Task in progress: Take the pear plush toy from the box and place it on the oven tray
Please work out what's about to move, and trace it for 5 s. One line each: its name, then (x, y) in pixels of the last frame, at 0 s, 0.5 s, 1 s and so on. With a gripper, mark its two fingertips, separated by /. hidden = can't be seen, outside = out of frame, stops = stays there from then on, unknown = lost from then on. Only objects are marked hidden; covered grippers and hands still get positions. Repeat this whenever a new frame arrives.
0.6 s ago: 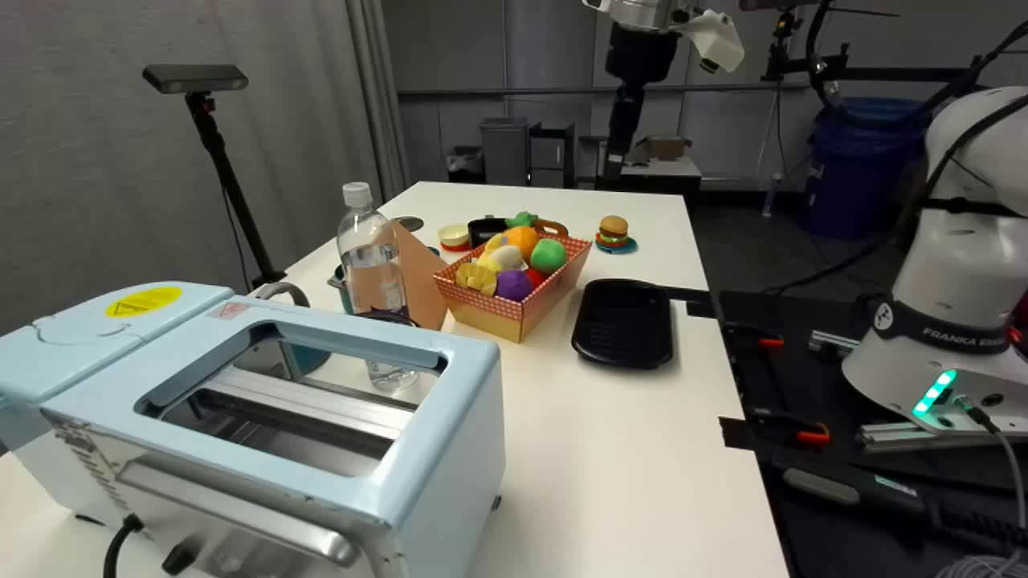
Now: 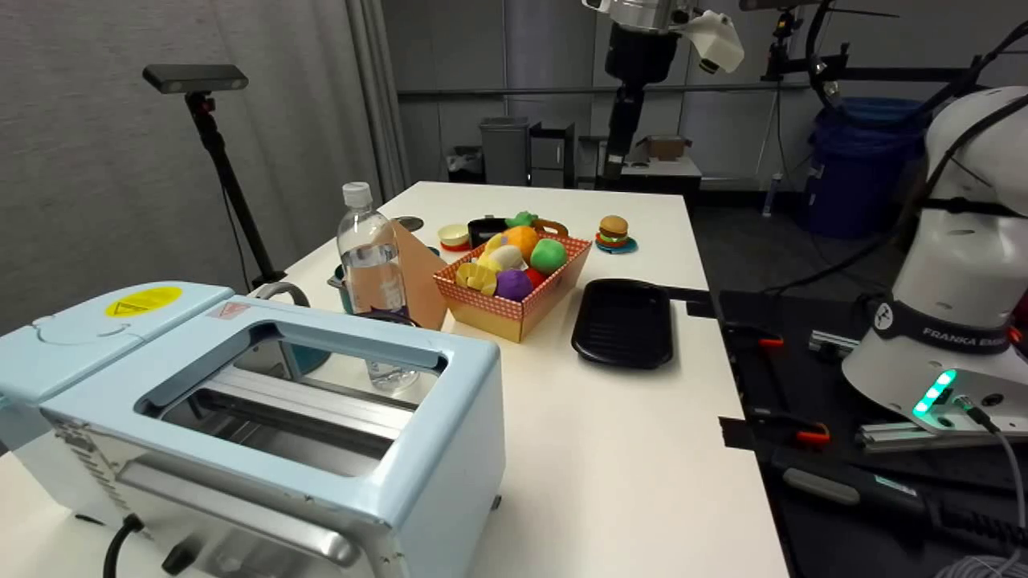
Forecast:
gripper: (616, 146)/(611, 174) (616, 146)/(611, 174) (616, 146)/(611, 174) (616, 146)/(611, 174) (615, 155)/(609, 183) (607, 161)/(601, 187) (588, 179)/(586, 205) (561, 203)/(561, 229) (542, 220)/(542, 245) (537, 234)/(534, 257) (541, 244)/(537, 267)

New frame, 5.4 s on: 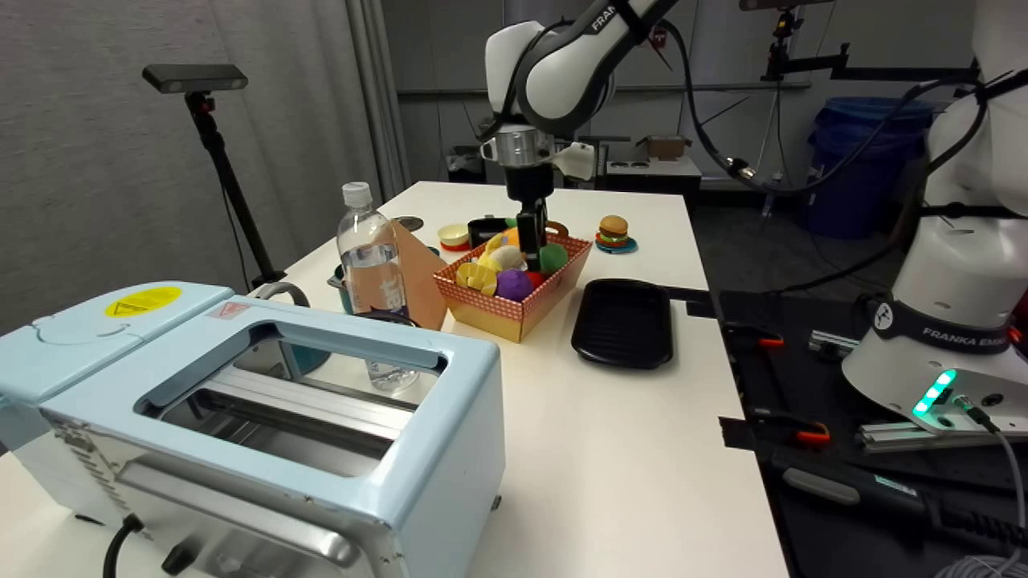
green pear plush toy: (549, 258) (552, 258) (556, 258) (560, 261) (556, 266) (554, 261) (558, 238) (579, 237) (608, 255) (637, 272) (654, 284)
gripper: (541, 248)/(536, 269) (543, 248)/(535, 267) (554, 246)/(545, 263) (560, 251)/(550, 266) (557, 261)/(552, 267) (554, 257)/(552, 260) (555, 231)/(554, 234) (574, 226)/(574, 228) (605, 248)/(605, 250) (634, 265)/(635, 268) (649, 267)/(655, 279)

